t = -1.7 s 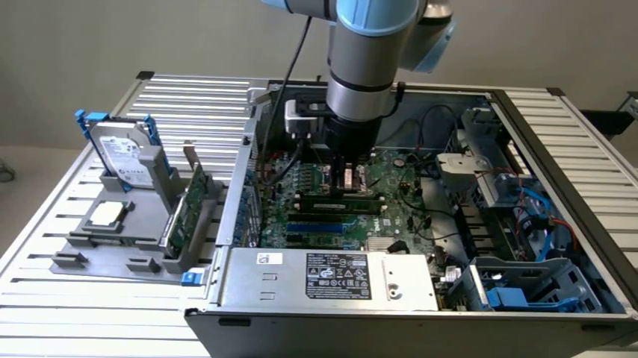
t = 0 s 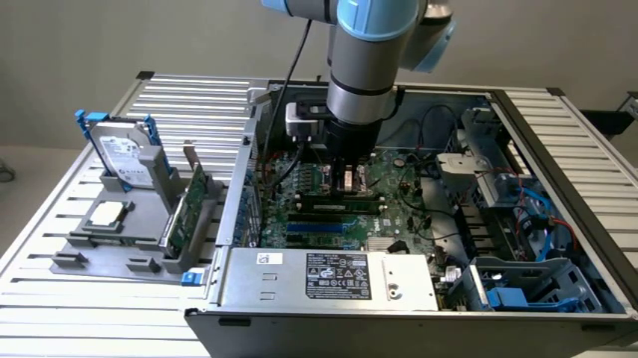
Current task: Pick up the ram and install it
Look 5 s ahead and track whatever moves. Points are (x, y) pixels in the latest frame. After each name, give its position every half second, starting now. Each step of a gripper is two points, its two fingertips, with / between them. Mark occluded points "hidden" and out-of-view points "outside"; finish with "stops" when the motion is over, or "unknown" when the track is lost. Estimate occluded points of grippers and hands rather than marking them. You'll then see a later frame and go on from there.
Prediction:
gripper: (334, 199)/(334, 199) (334, 199)/(334, 199) (335, 195)/(335, 195) (335, 190)/(335, 190) (335, 188)/(336, 188) (339, 188)/(339, 188) stops

